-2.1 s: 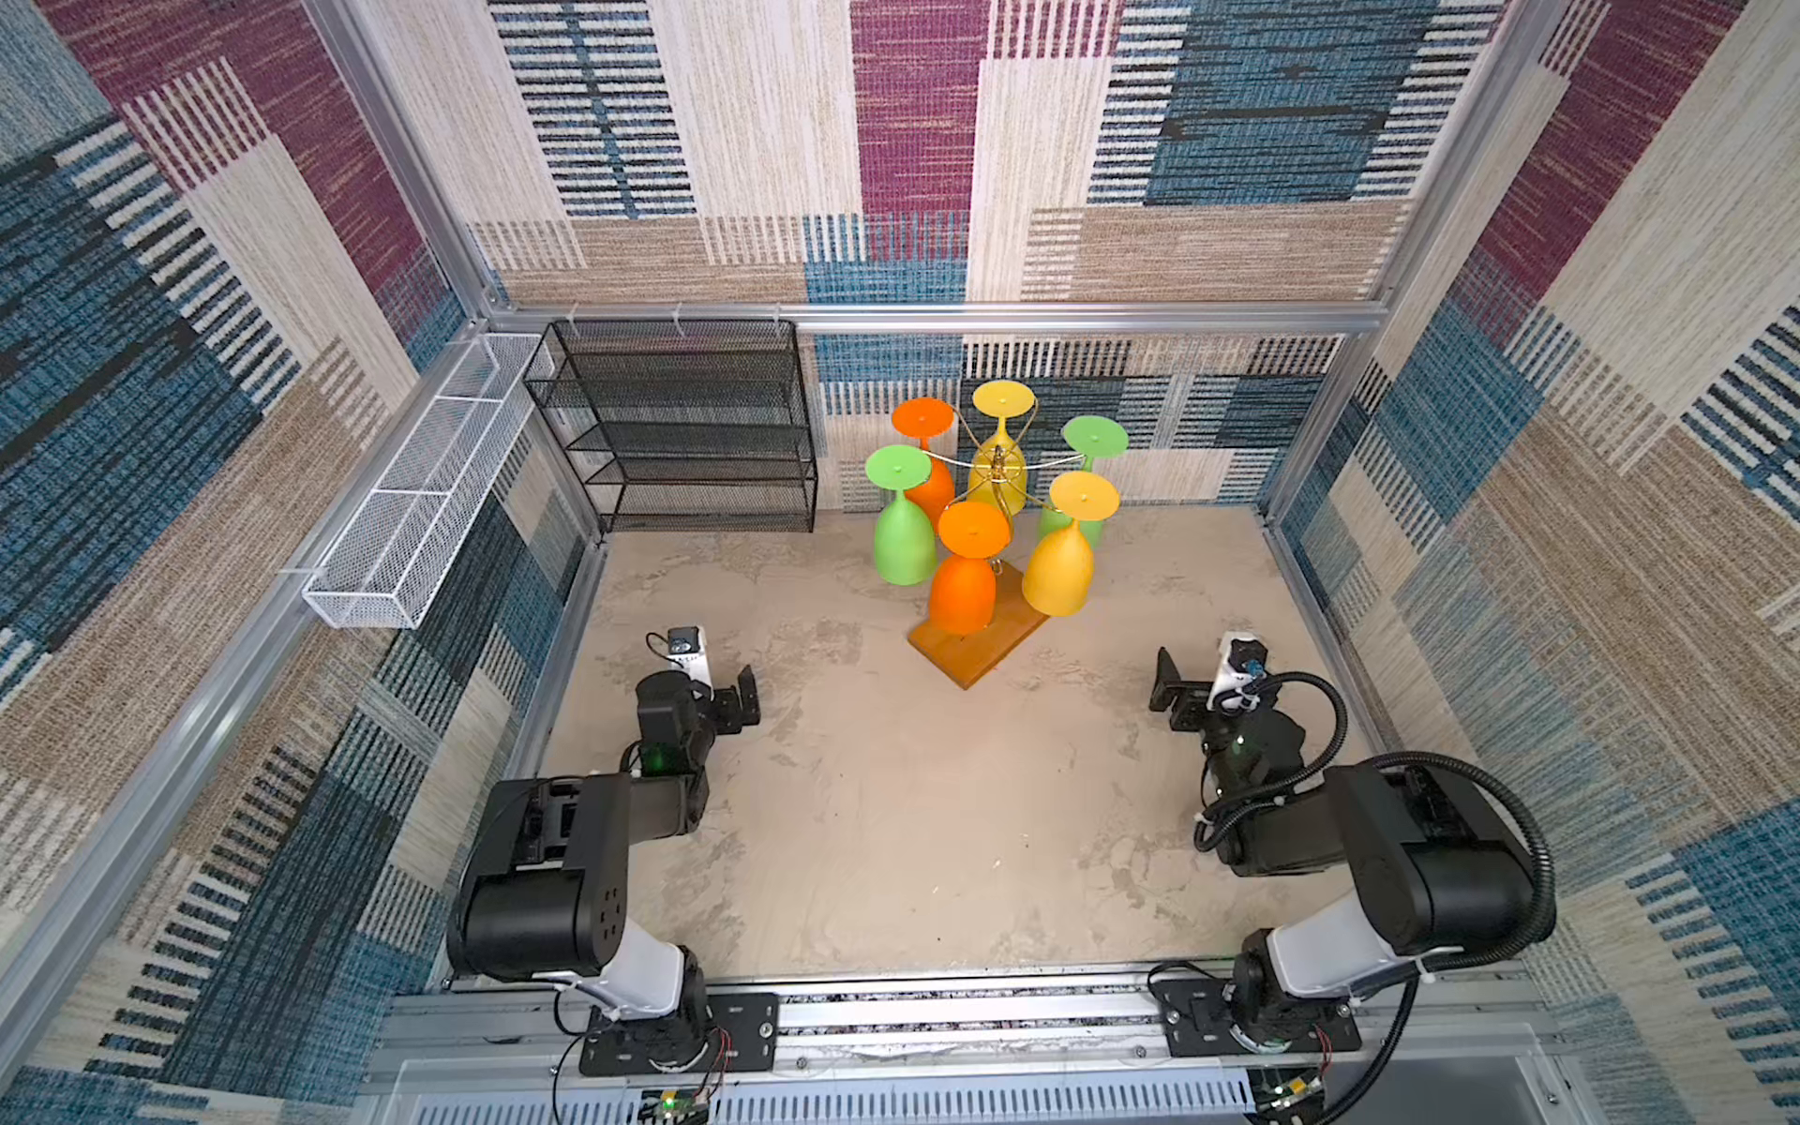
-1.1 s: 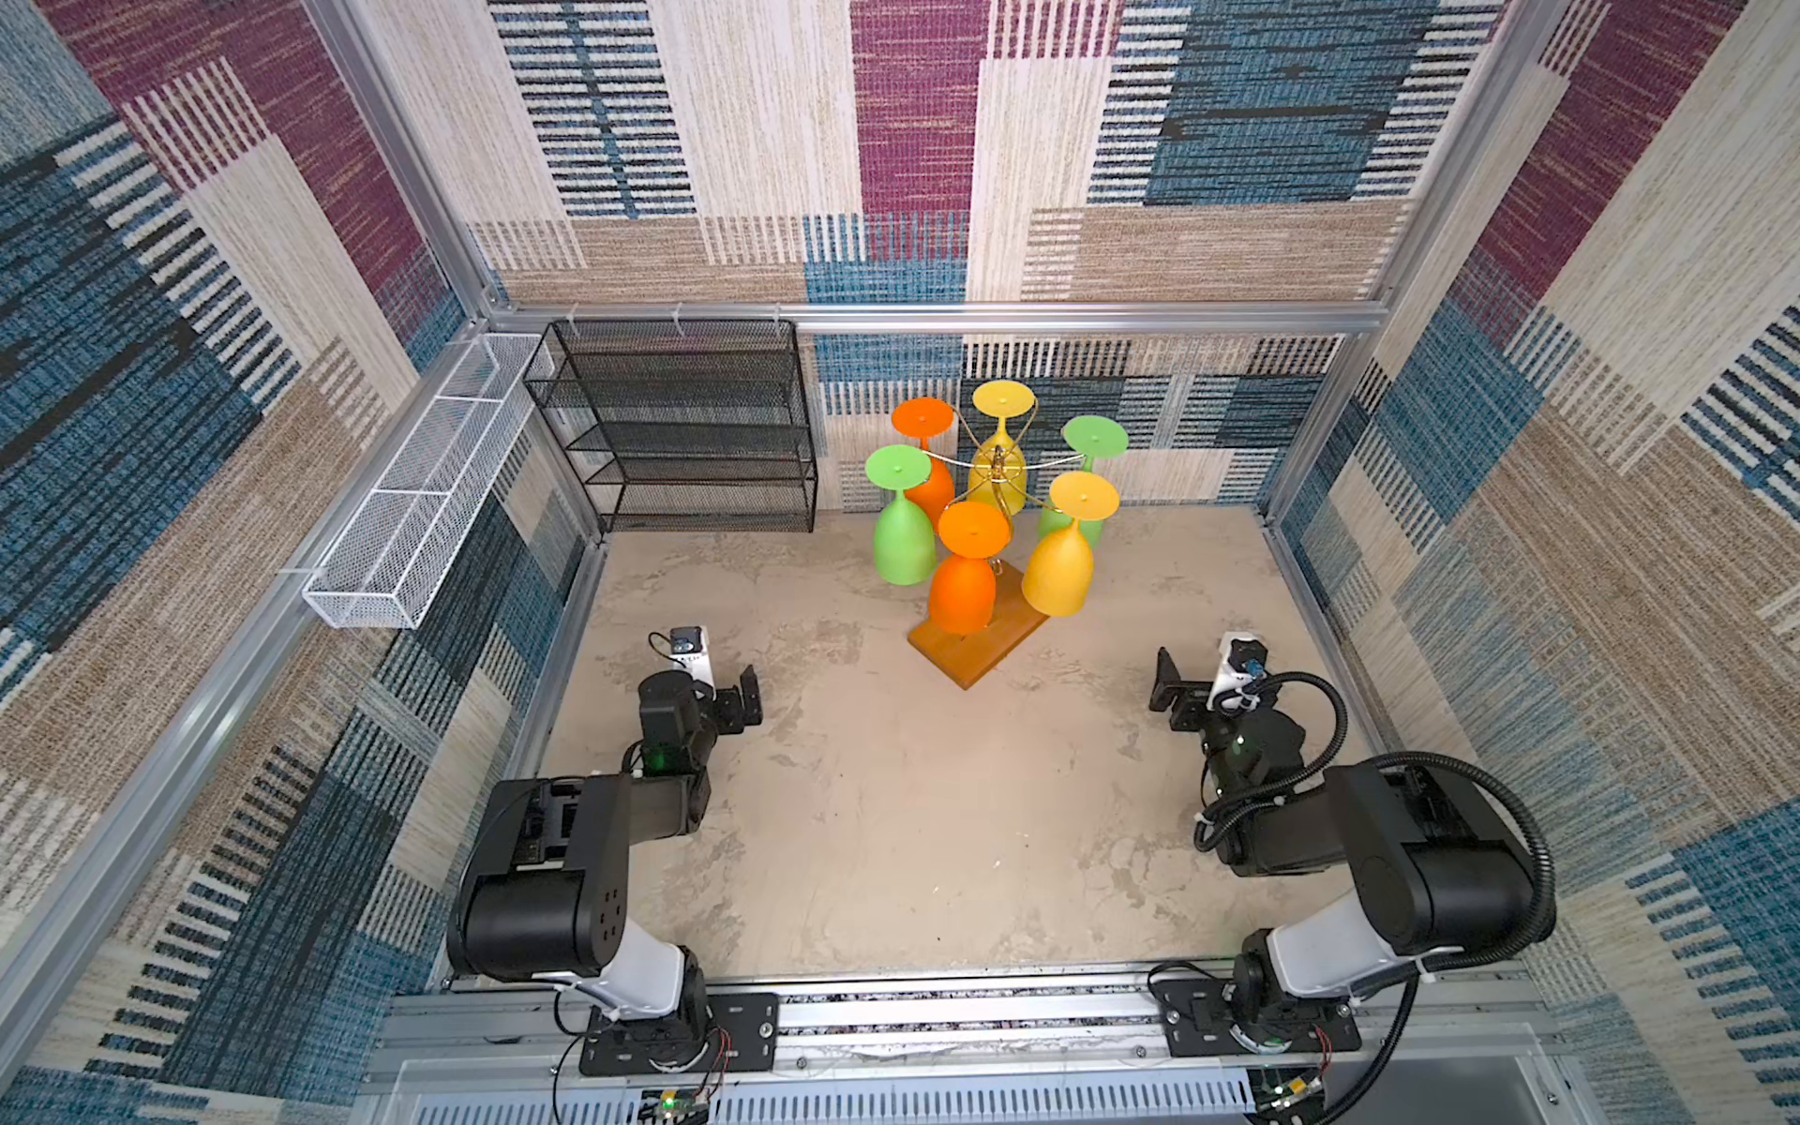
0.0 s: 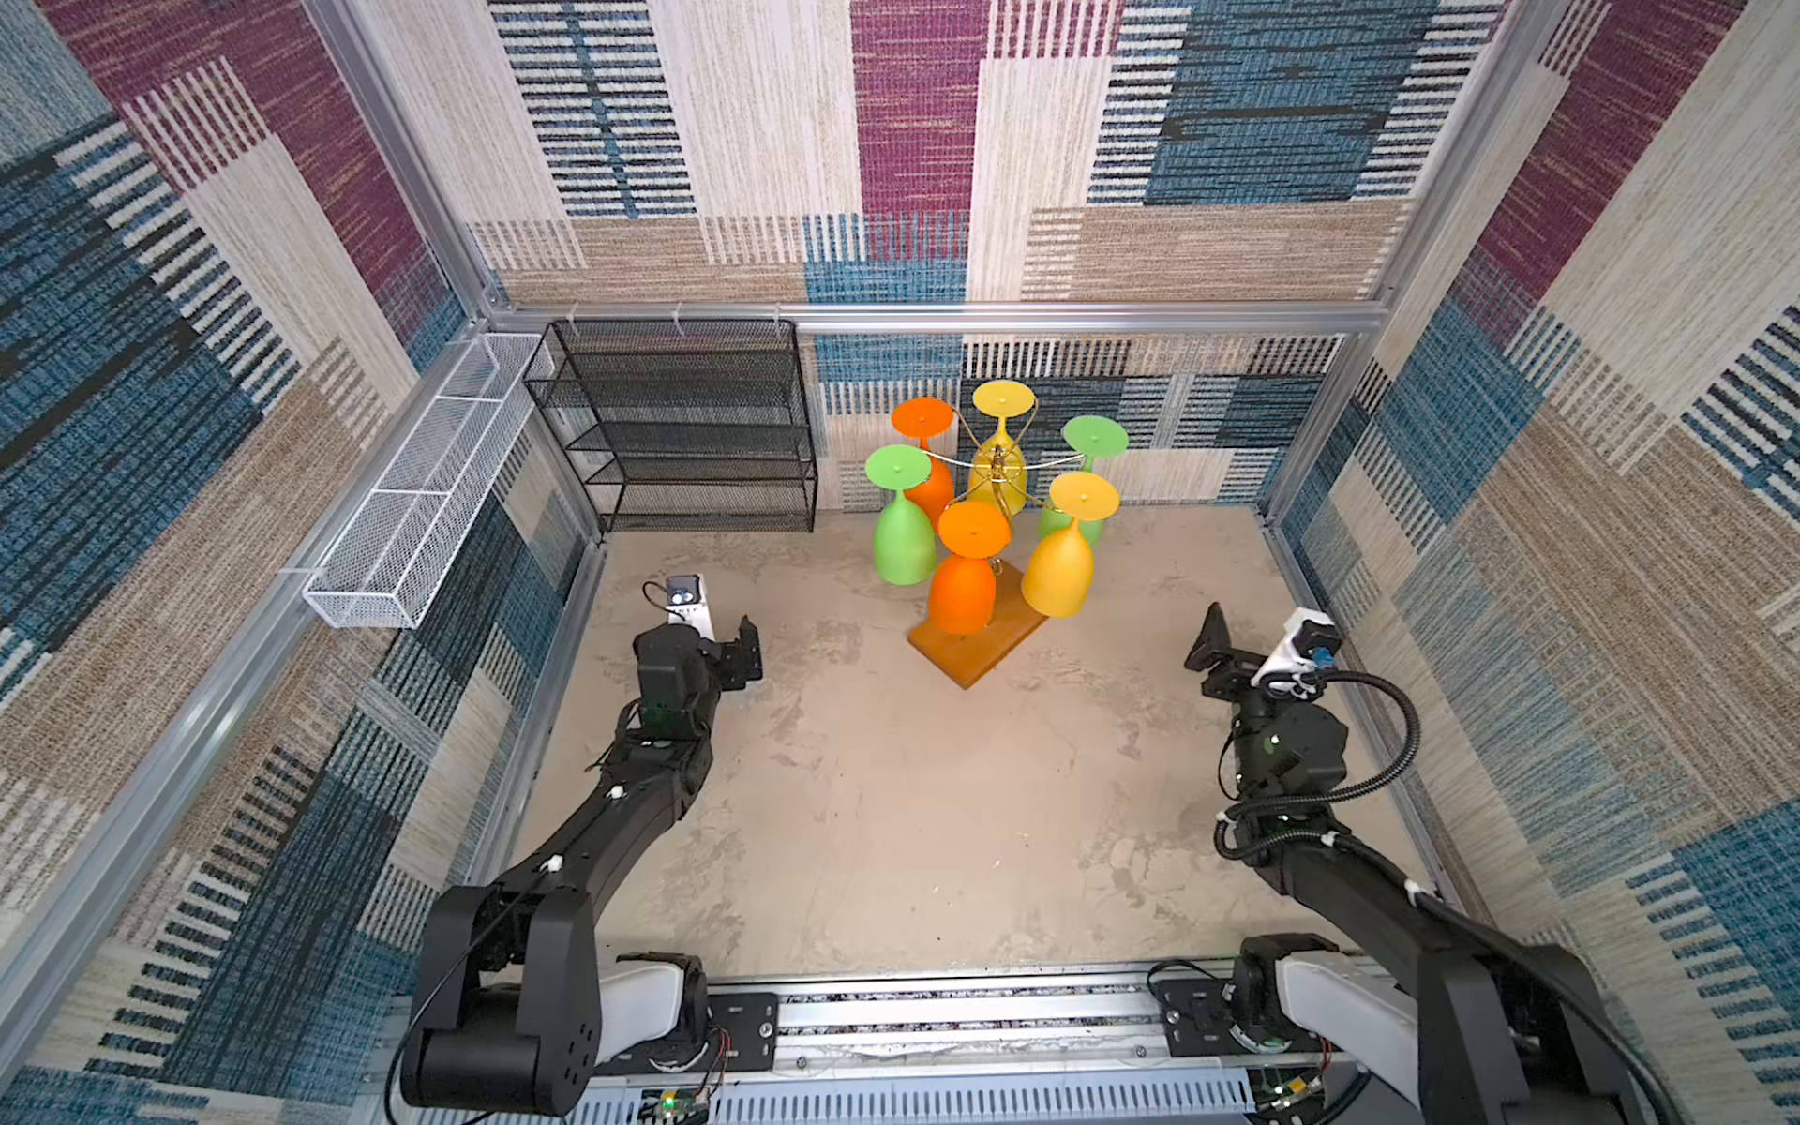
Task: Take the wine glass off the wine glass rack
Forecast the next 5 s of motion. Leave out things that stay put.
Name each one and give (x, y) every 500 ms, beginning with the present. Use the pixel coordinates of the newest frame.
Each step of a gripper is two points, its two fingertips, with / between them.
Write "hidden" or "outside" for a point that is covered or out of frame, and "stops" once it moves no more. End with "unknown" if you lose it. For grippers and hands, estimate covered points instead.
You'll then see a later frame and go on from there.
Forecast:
orange wine glass: (965, 577) (965, 577) (965, 577) (965, 577) (965, 577) (973, 577) (975, 570) (962, 560) (961, 547) (986, 542) (1010, 560)
robot's left gripper: (673, 626)/(745, 621) (737, 578)/(811, 592) (807, 598)/(869, 636) (827, 607)/(886, 650) (834, 610)/(892, 655) (837, 613)/(895, 656) (836, 613)/(894, 655) (839, 614)/(896, 657) stops
robot's right gripper: (1213, 608)/(1289, 626) (1170, 522)/(1218, 540) (1006, 542)/(1025, 566) (995, 525)/(1003, 555) (983, 520)/(991, 547) (987, 521)/(990, 531) (989, 521)/(989, 523) (978, 512)/(979, 514) (970, 501)/(971, 503) (1018, 491)/(1019, 493) (1034, 513)/(1034, 515)

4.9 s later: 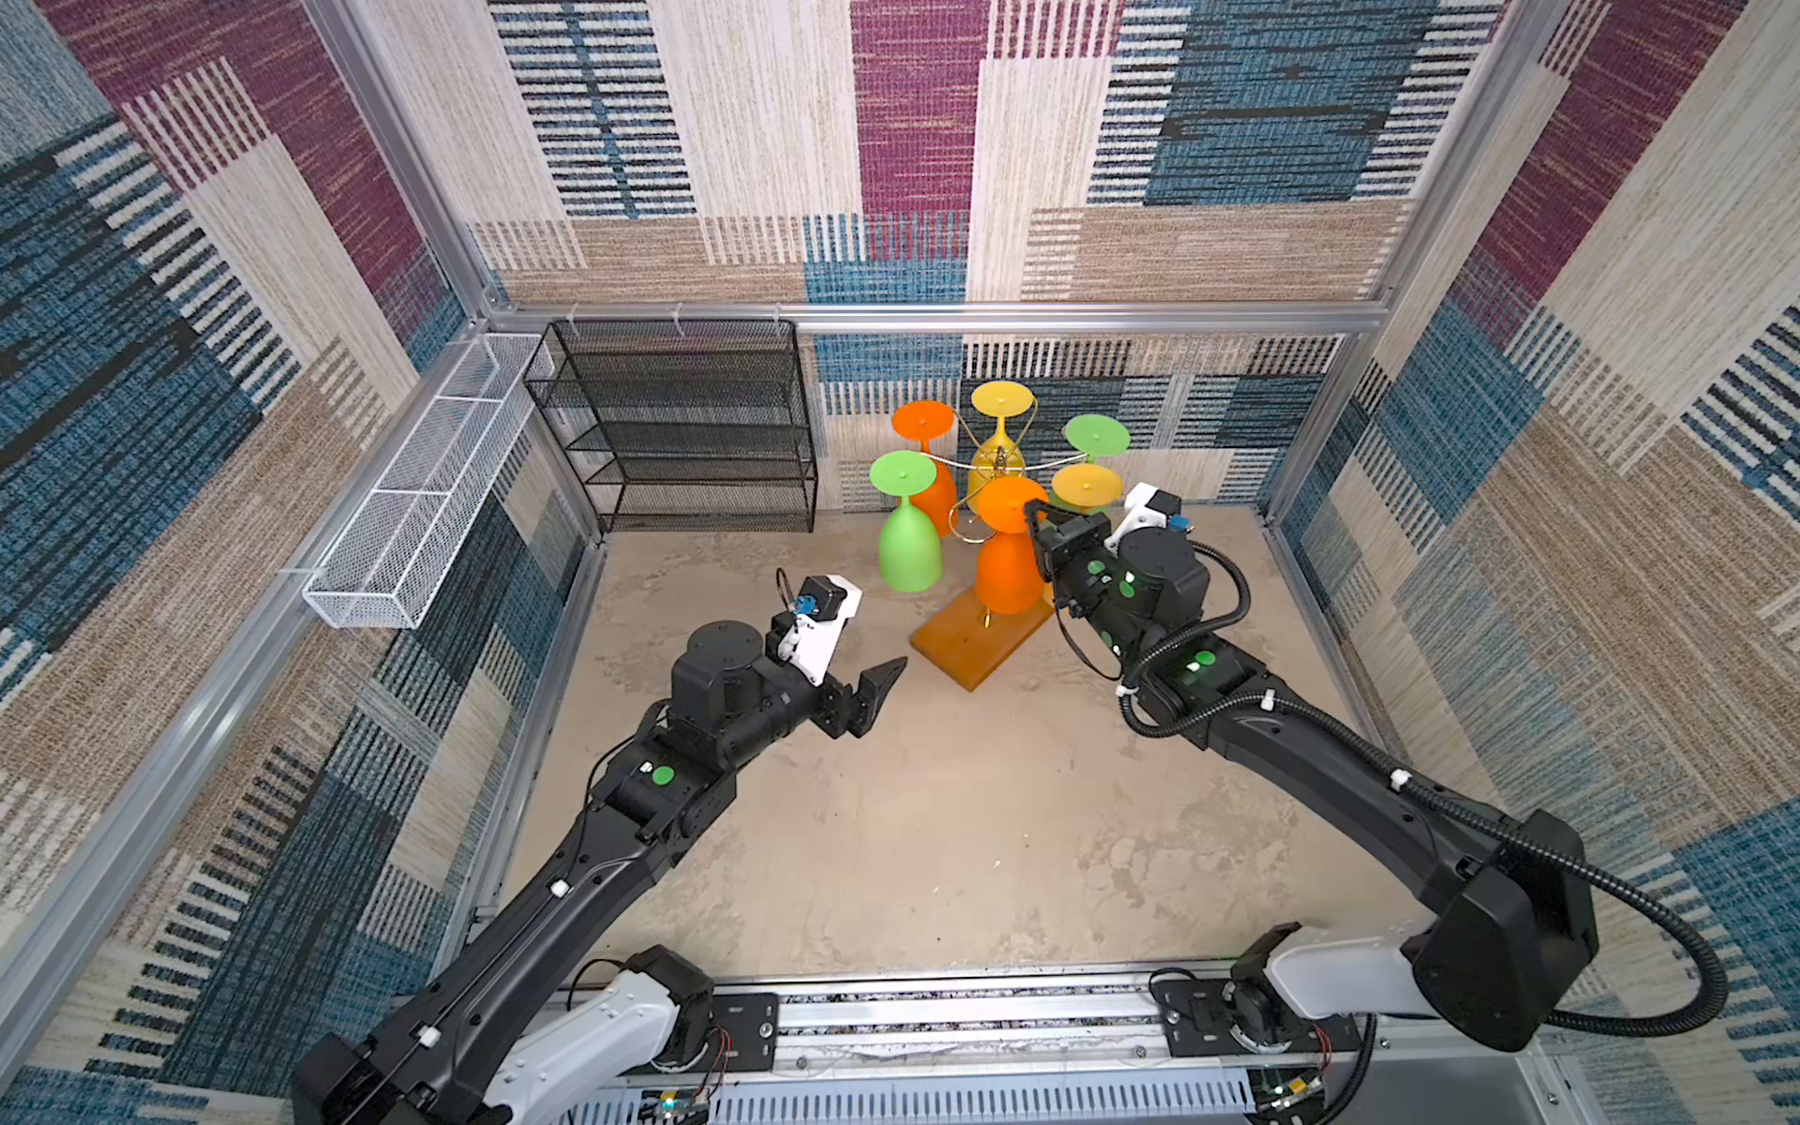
orange wine glass: (1010, 551) (1010, 585) (990, 650) (914, 728) (911, 717) (922, 689) (917, 692) (895, 695) (880, 702) (866, 705) (884, 692)
robot's left gripper: (848, 619)/(904, 661) (839, 616)/(899, 654) (806, 618)/(870, 631) (767, 768)/(826, 739) (789, 814)/(834, 769) (821, 813)/(852, 764) (812, 794)/(836, 745) (824, 790)/(844, 749) (835, 774)/(837, 769) (806, 776)/(808, 773) (828, 738)/(830, 735)
robot's right gripper: (1031, 503)/(1032, 505) (1019, 550)/(1020, 551) (980, 640)/(982, 640) (896, 787)/(898, 784) (877, 798)/(879, 795) (873, 772)/(874, 769) (872, 775)/(874, 772) (853, 778)/(855, 775) (838, 781)/(841, 774) (873, 785)/(905, 738) (902, 701)/(929, 679)

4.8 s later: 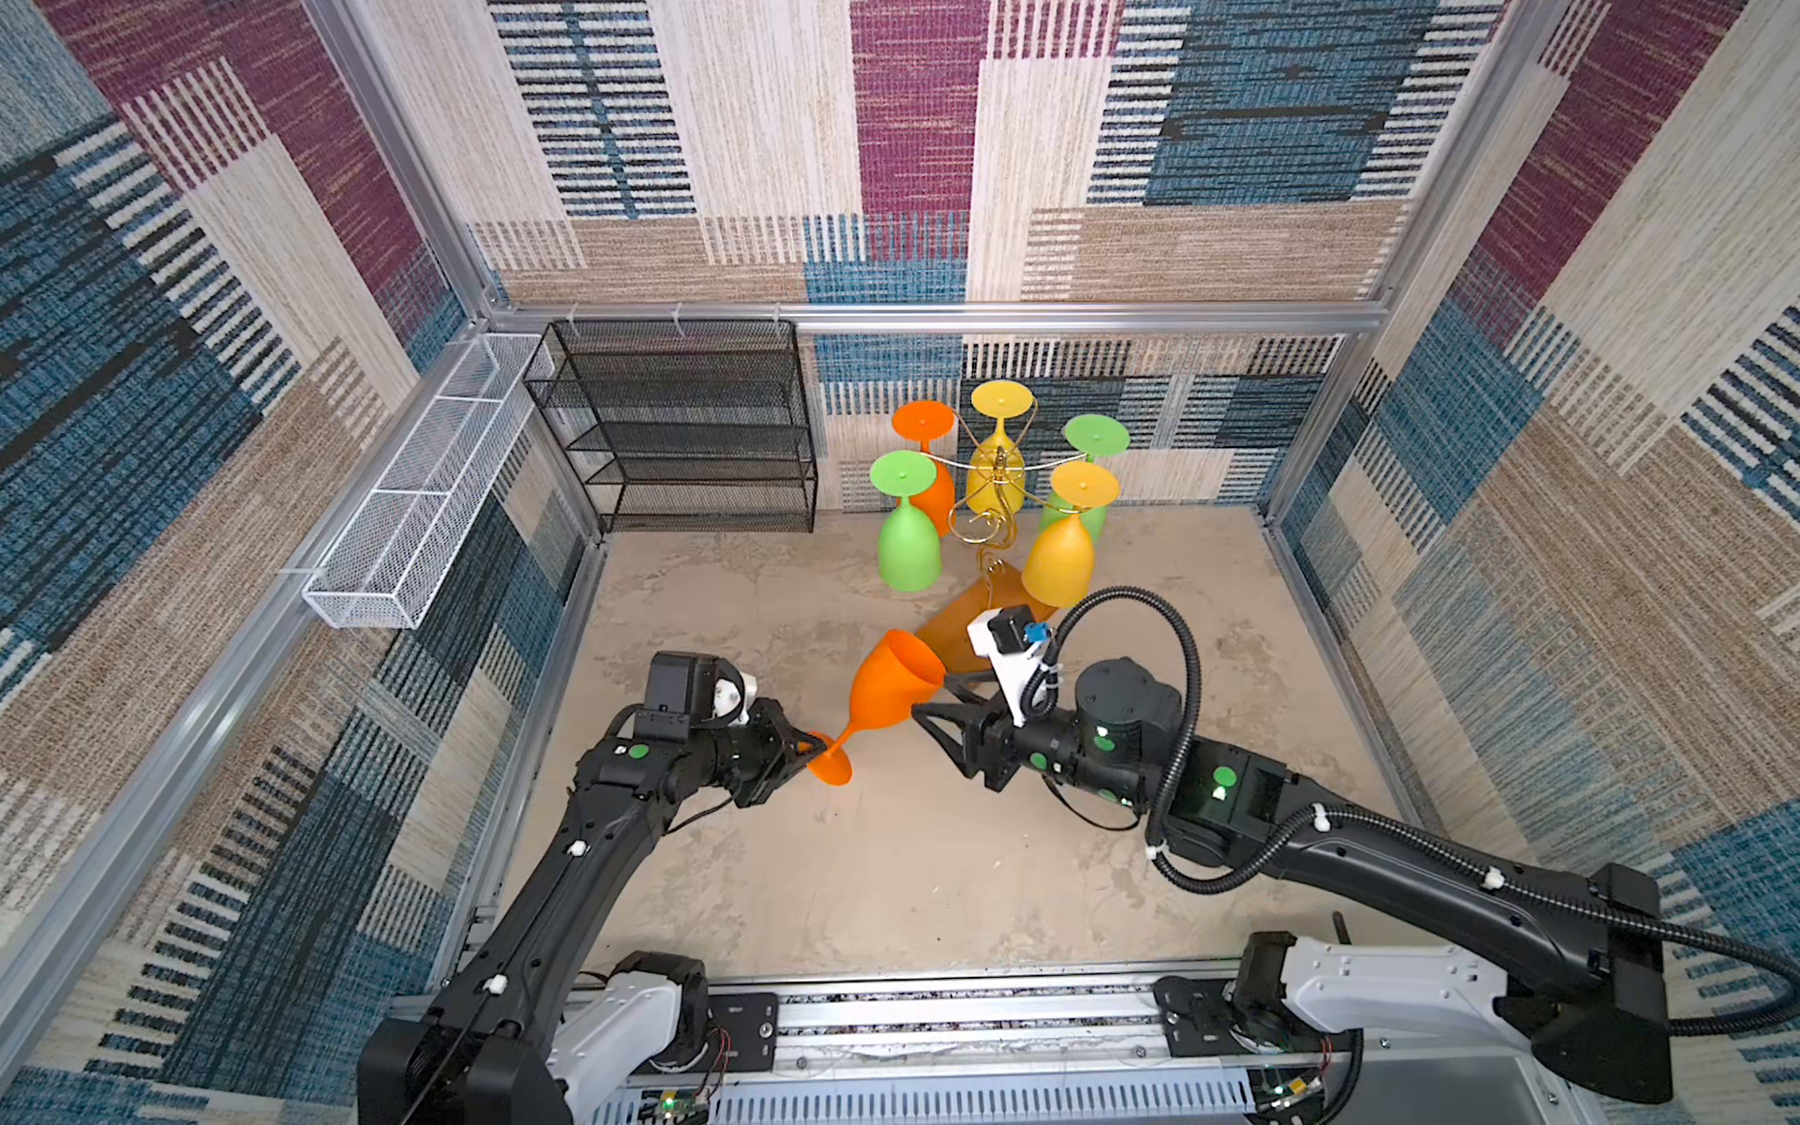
orange wine glass: (880, 695) (892, 686) (916, 704) (973, 734) (1114, 712) (1168, 587) (1180, 515) (1159, 504) (1146, 506) stops
robot's left gripper: (821, 749)/(823, 746) (833, 726)/(835, 724) (831, 730)/(833, 728) (799, 739)/(847, 707) (789, 714)/(842, 693) (776, 710)/(837, 697) (778, 714)/(839, 704) (774, 716)/(836, 712) (774, 716)/(835, 712) (767, 710)/(830, 709) (762, 671)/(825, 662)
robot's right gripper: (911, 713)/(941, 685) (890, 692)/(914, 677) (888, 683)/(889, 682) (969, 722)/(971, 722) (1113, 678)/(1115, 679) (1192, 541)/(1193, 542) (1172, 482)/(1173, 483) (1151, 468)/(1152, 468) (1136, 489)/(1138, 489) (1128, 451)/(1177, 451) (1182, 459)/(1241, 472)

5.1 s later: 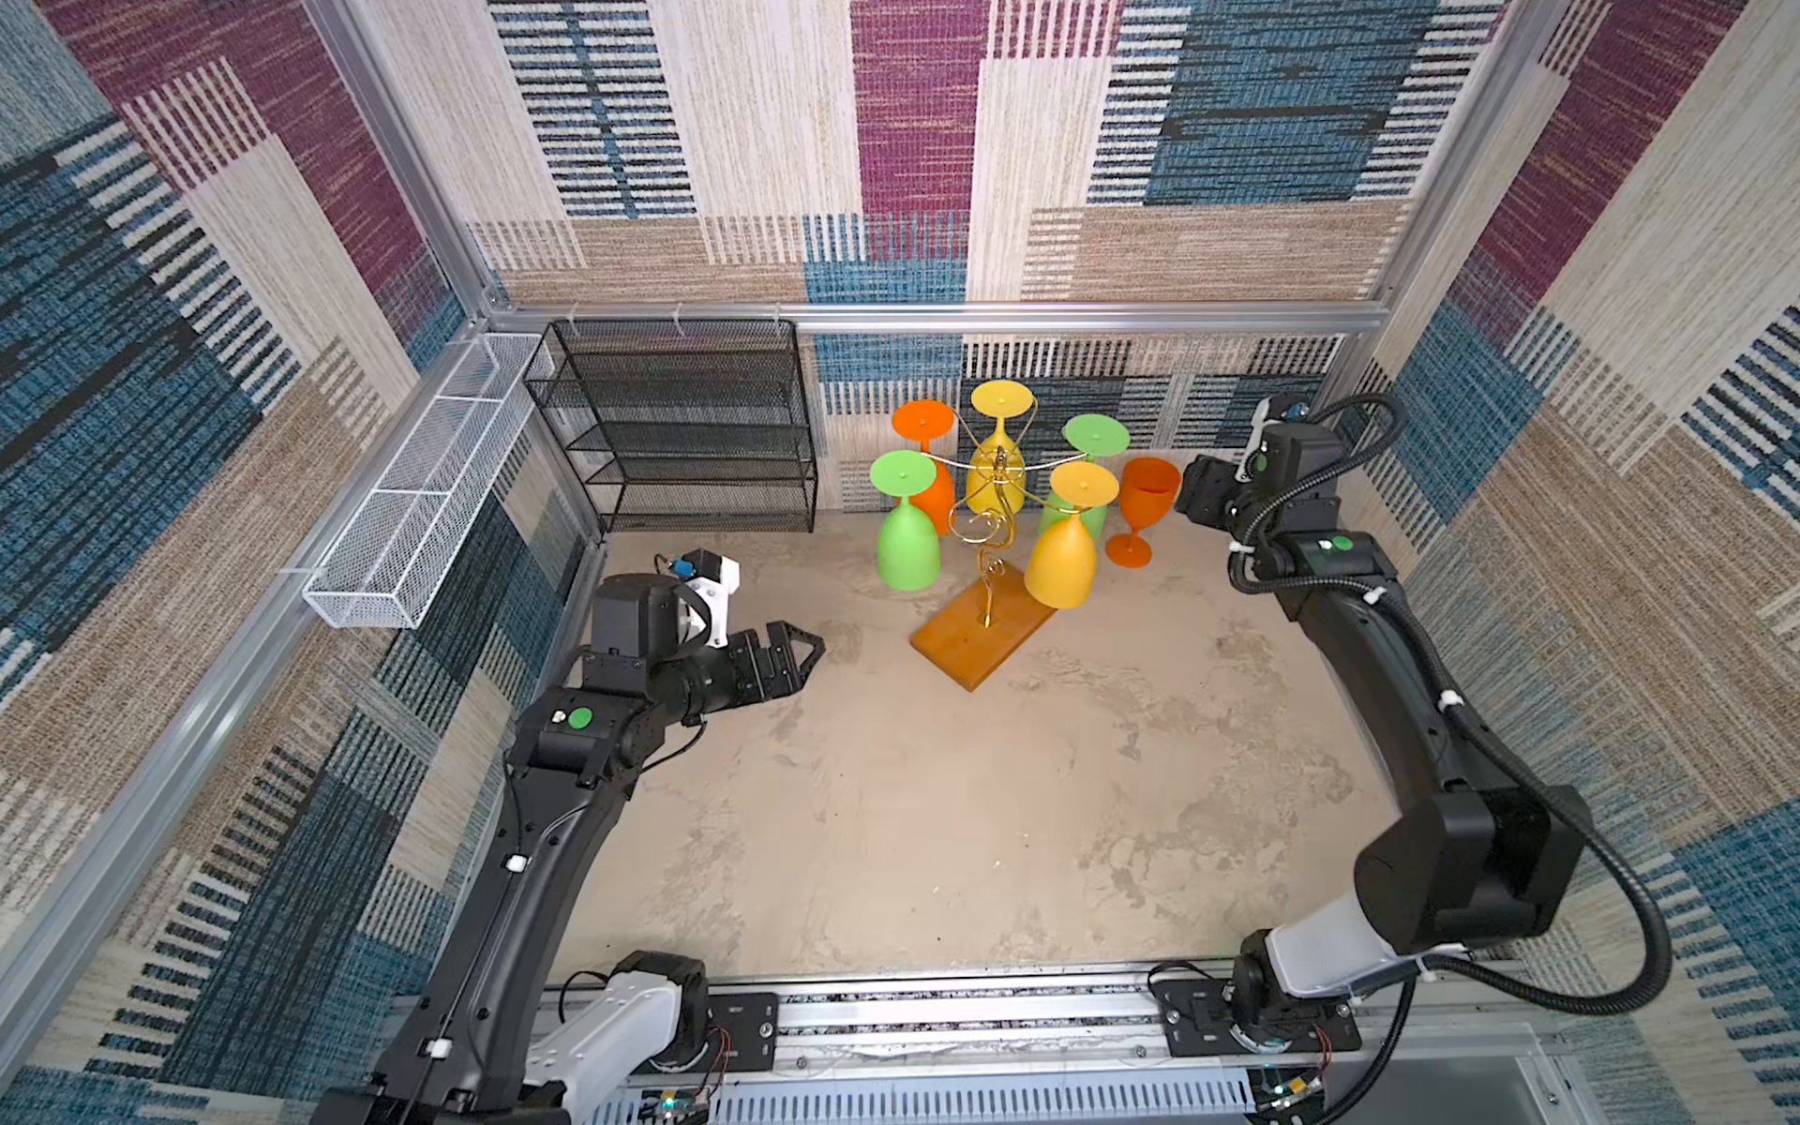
green wine glass: (908, 529) (908, 529) (907, 529) (903, 529) (902, 527) (911, 520) (909, 514) (910, 497) (911, 503) (893, 546) (863, 591)
robot's left gripper: (762, 661)/(822, 646) (828, 574)/(857, 528) (875, 497)/(890, 454) (880, 477)/(888, 452) (885, 477)/(888, 466) (886, 473)/(887, 471) (882, 476)/(882, 474) (868, 445)/(869, 443) (906, 446)/(907, 444) (872, 498)/(873, 496) (826, 566)/(826, 564)
robot's right gripper: (1189, 470)/(1246, 486) (1165, 612)/(1213, 621) (1124, 660)/(1165, 639) (1093, 670)/(1130, 639) (1085, 672)/(1121, 642) (1077, 667)/(1113, 636) (1074, 663)/(1110, 633) (1059, 659)/(1095, 629) (1057, 658)/(1093, 629) (1053, 661)/(1089, 631) (1039, 656)/(1069, 630)

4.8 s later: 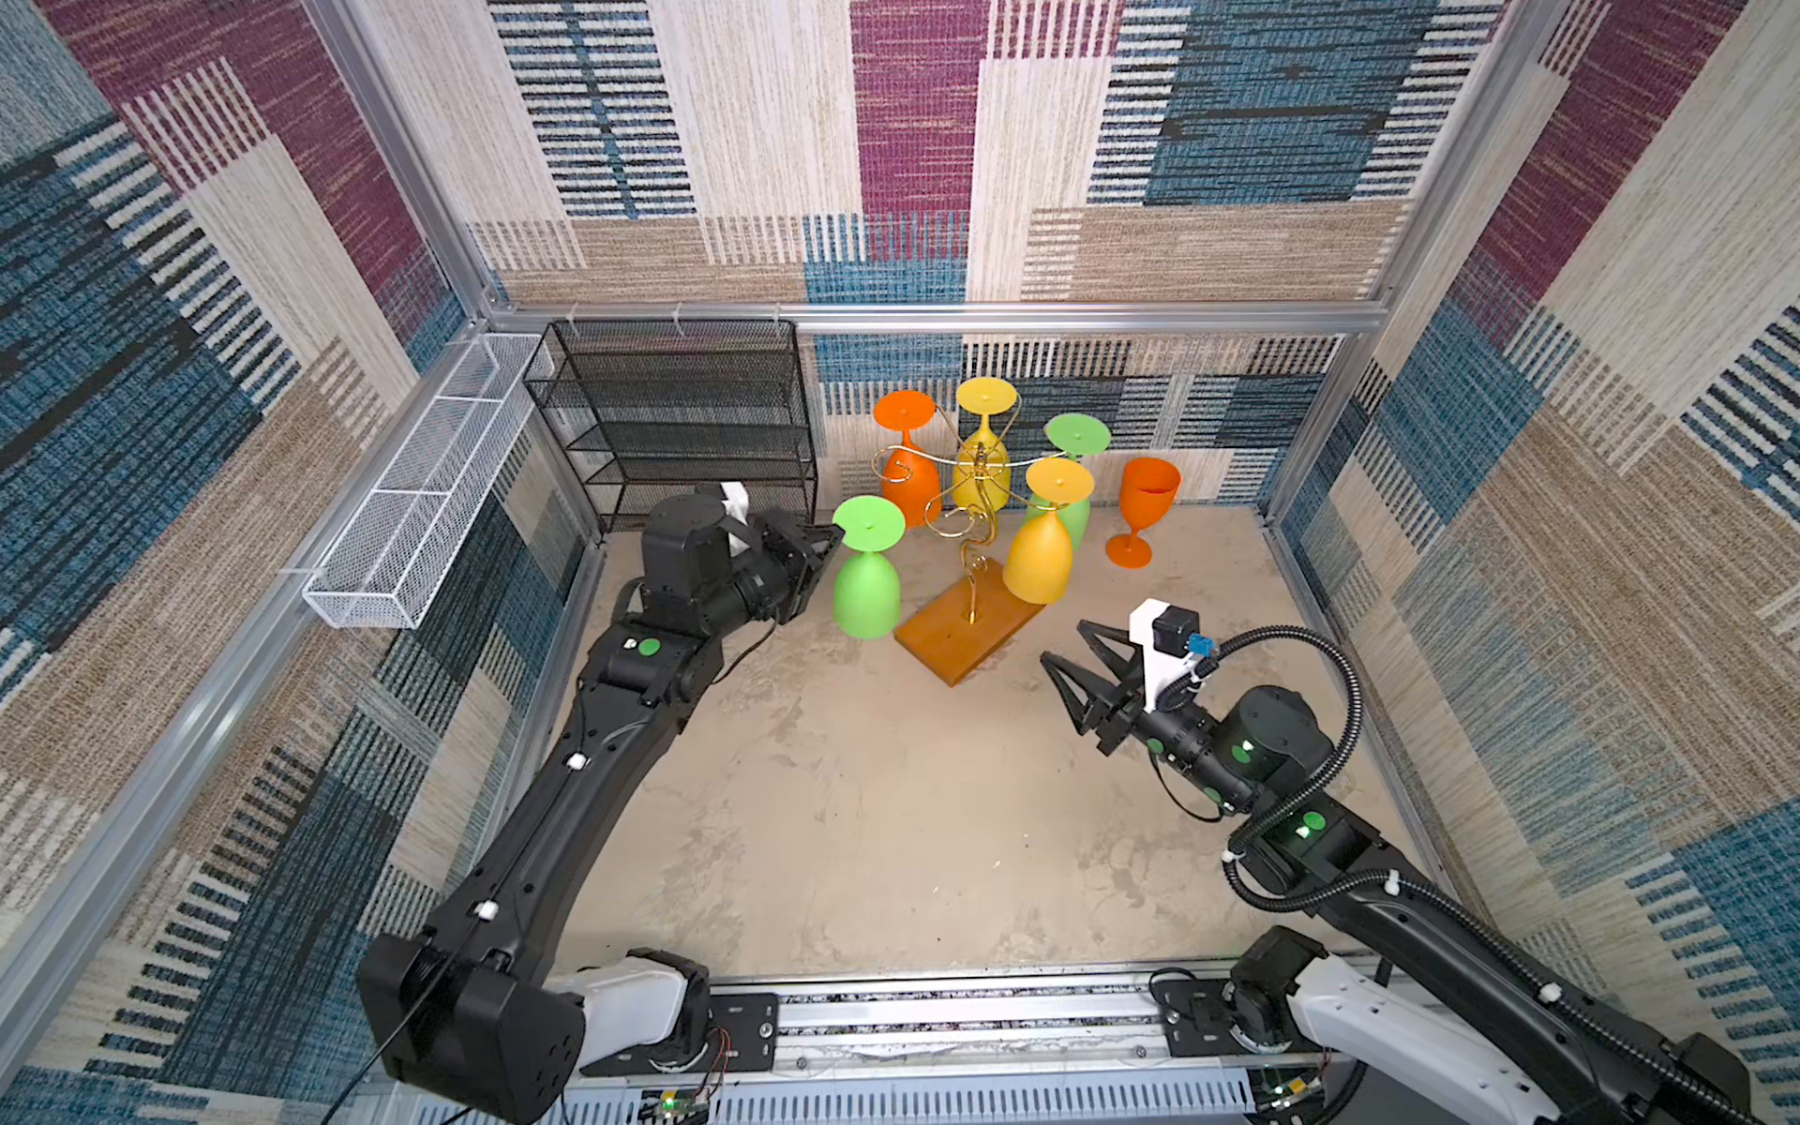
green wine glass: (866, 571) (859, 622) (852, 672) (869, 661) (883, 633) (887, 636) (891, 640) (885, 643) (877, 650) (890, 660) (903, 669)
robot's left gripper: (839, 531)/(840, 529) (839, 616)/(840, 615) (859, 686)/(861, 687) (888, 721)/(889, 724) (910, 717)/(911, 719) (914, 724)/(915, 726) (923, 724)/(924, 726) (924, 726)/(926, 728) (918, 712)/(929, 734) (879, 682)/(924, 744) (859, 695)/(911, 763)
robot's right gripper: (1043, 656)/(1076, 627) (989, 710)/(1015, 685) (956, 713)/(984, 711) (971, 699)/(993, 714) (992, 677)/(1005, 698) (966, 696)/(978, 716) (948, 706)/(960, 725) (936, 705)/(938, 710) (942, 696)/(943, 698) (960, 696)/(961, 698) (974, 698)/(975, 699)

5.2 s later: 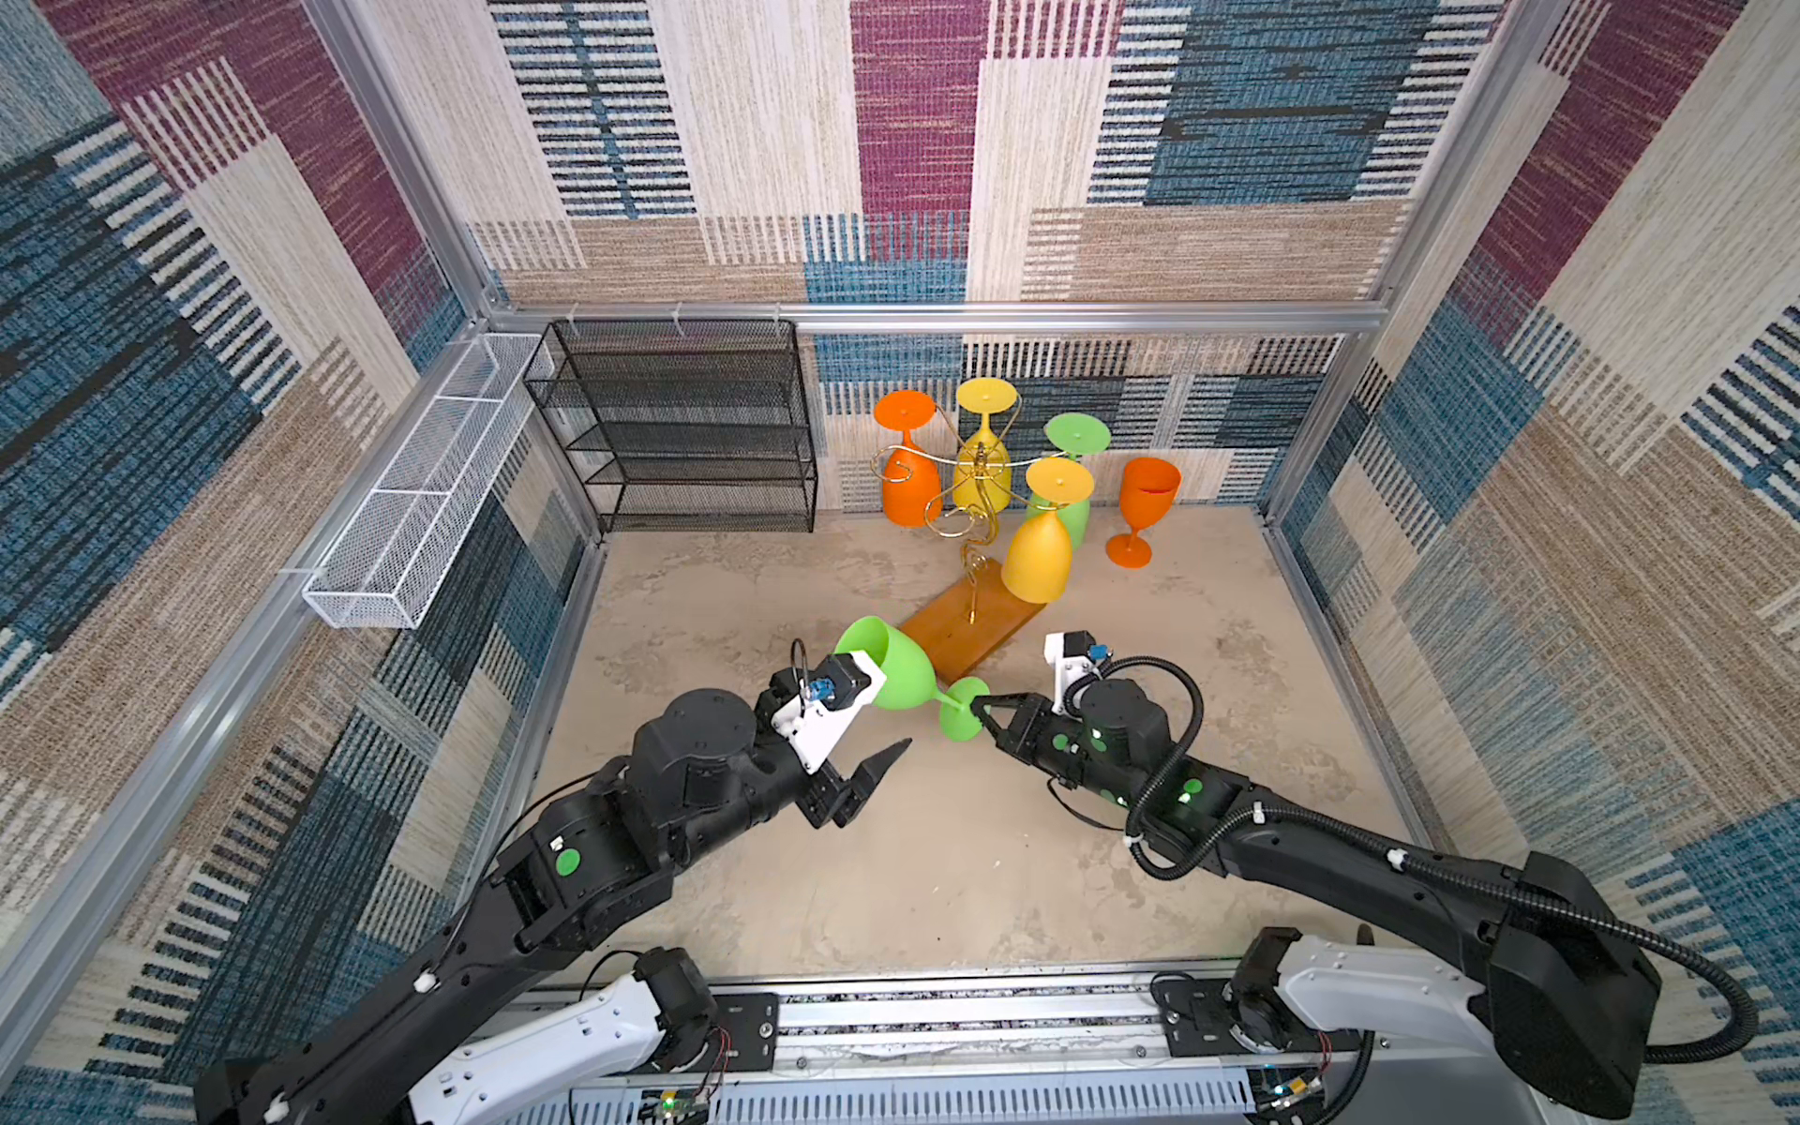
green wine glass: (908, 672) (918, 676) (911, 673) (892, 664) (805, 638) (736, 612) (715, 605) (694, 599) (685, 589) (684, 576) (683, 562)
robot's left gripper: (857, 680)/(909, 741) (883, 668)/(919, 706) (913, 680)/(916, 683) (886, 668)/(889, 670) (813, 644)/(816, 645) (757, 600)/(761, 600) (728, 585)/(732, 585) (714, 582)/(717, 582) (704, 575)/(708, 574) (700, 555)/(704, 555) (700, 549)/(704, 549)
robot's right gripper: (974, 703)/(976, 704) (983, 699)/(984, 700) (989, 694)/(990, 694) (979, 689)/(997, 693) (960, 689)/(998, 682) (897, 751)/(948, 710) (885, 761)/(938, 713) stops

